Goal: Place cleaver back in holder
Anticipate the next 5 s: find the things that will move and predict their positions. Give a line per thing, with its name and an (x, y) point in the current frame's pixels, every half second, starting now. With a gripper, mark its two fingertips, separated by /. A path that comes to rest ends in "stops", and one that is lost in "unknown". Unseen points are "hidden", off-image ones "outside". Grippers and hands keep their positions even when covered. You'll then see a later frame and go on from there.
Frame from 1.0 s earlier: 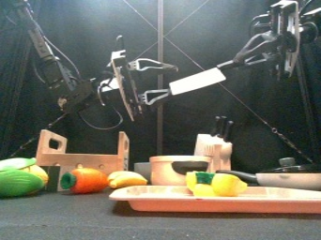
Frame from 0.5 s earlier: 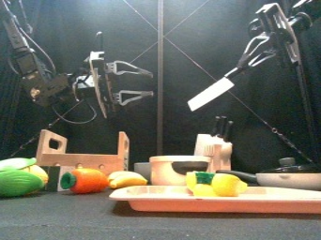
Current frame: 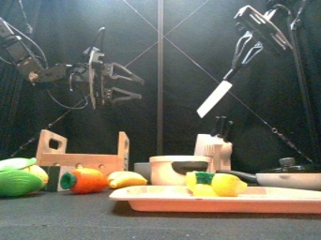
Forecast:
white cleaver with black handle: (217, 95) (216, 100) (215, 103) (215, 109) (213, 114) (213, 114) (214, 115) (214, 115) (214, 117) (211, 123) (208, 130)
robot's left gripper: (137, 94)/(140, 77) (121, 85)/(122, 68) (117, 83)/(117, 65) (117, 83)/(117, 65) (117, 84)/(117, 66) stops
robot's right gripper: (233, 62)/(240, 68) (223, 64)/(231, 68) (218, 66)/(227, 69) (217, 75)/(226, 77) (215, 78)/(224, 81) (217, 79)/(225, 82) (217, 79)/(225, 82) (217, 80)/(226, 82) (217, 82)/(225, 84) (214, 89)/(223, 91) (211, 97)/(219, 99)

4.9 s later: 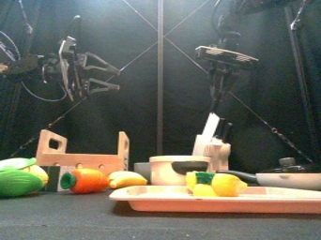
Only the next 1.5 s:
white cleaver with black handle: (209, 129) (206, 135) (202, 143) (199, 149)
robot's right gripper: (212, 95)/(221, 97) (204, 103)/(214, 105) (201, 106)/(218, 109) (196, 108)/(213, 111)

